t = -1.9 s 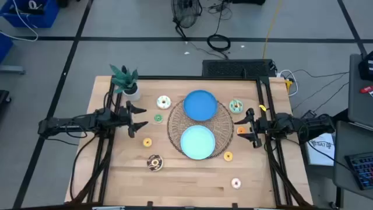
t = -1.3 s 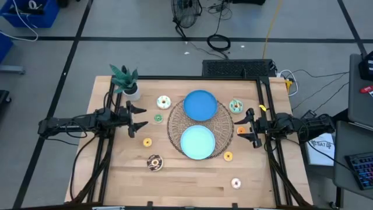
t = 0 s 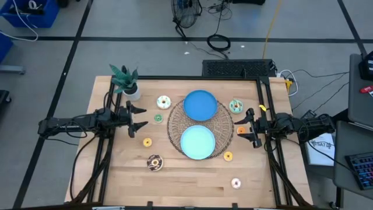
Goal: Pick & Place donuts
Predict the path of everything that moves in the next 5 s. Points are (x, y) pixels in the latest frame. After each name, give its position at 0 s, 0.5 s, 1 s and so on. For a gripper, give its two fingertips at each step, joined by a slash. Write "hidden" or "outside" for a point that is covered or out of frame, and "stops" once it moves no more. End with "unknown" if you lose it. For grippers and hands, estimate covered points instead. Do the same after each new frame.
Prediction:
robot's right gripper: (236, 135)/(234, 125) (236, 135)/(234, 125) (236, 135)/(234, 125) (236, 135)/(234, 125) (236, 135)/(234, 125) (236, 135)/(234, 125) (237, 134)/(234, 126) (237, 130)/(235, 121) (235, 125)/(239, 118) (241, 131)/(245, 124) (240, 134)/(244, 127)

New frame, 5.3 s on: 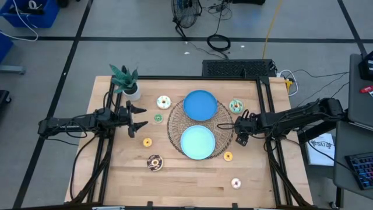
orange donut: hidden hidden hidden (229, 130) (214, 138) (206, 143) stops
robot's right gripper: (239, 134)/(243, 127) (240, 133)/(243, 128) (239, 133)/(241, 128) (226, 131)/(228, 127) (213, 138)/(213, 133) (205, 146)/(205, 141) (206, 148)/(205, 141) (210, 148)/(209, 138) (229, 156)/(229, 146) (229, 160)/(229, 150) (228, 162)/(229, 152)

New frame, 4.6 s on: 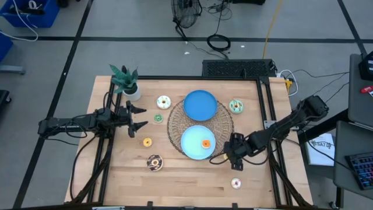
yellow donut: (228, 156) (228, 156) (228, 156) (228, 156) (228, 156) hidden hidden (218, 153) (204, 140) (201, 132) (204, 132)
robot's right gripper: (229, 160)/(230, 150) (228, 162)/(229, 152) (228, 162)/(229, 153) (228, 159)/(229, 150) (228, 157)/(229, 147) (228, 156)/(229, 148) (227, 156)/(228, 151) (219, 154)/(218, 150) (205, 143)/(204, 139) (201, 133)/(200, 129) (205, 134)/(205, 130)

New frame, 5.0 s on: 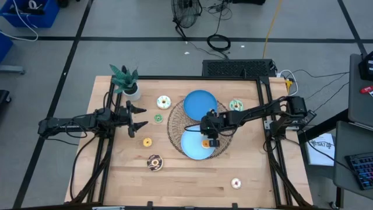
yellow donut: (204, 132) (204, 132) (204, 132) (204, 133) (205, 134) (205, 136) (205, 135) (205, 135) (205, 137) (206, 138) (206, 140)
robot's right gripper: (205, 134)/(205, 130) (204, 134)/(204, 130) (204, 134)/(204, 130) (204, 134)/(204, 130) (205, 134)/(205, 131) (205, 139)/(205, 136) (205, 136)/(205, 132) (205, 137)/(205, 134) (206, 141)/(206, 138) stops

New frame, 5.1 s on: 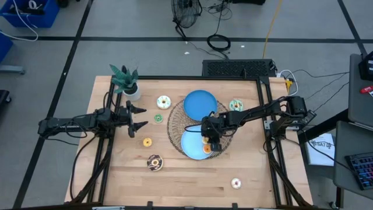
robot's right gripper: (207, 142)/(206, 139) (207, 142)/(206, 139) (207, 143)/(206, 138) (209, 142)/(208, 135) (233, 168)/(231, 159) (239, 184)/(236, 175) (239, 191)/(236, 182) (240, 193)/(237, 184) (240, 194)/(237, 185) (240, 190)/(237, 181) (240, 191)/(238, 181)

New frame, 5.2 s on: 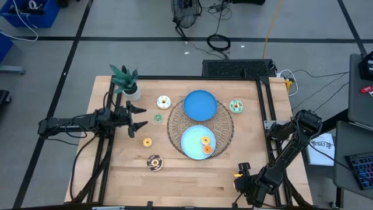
small white donut: (236, 183) hidden hidden hidden (224, 186) (214, 174) (203, 162) (194, 141) (194, 122) (200, 117) (202, 118)
robot's right gripper: (240, 191)/(238, 182) (240, 190)/(238, 181) (241, 189)/(239, 183) (240, 189)/(238, 183) (225, 191)/(222, 186) (210, 182)/(208, 177) (201, 166)/(199, 162) (194, 142)/(192, 138) (192, 118)/(192, 113) (200, 116)/(199, 110) (203, 117)/(202, 111)

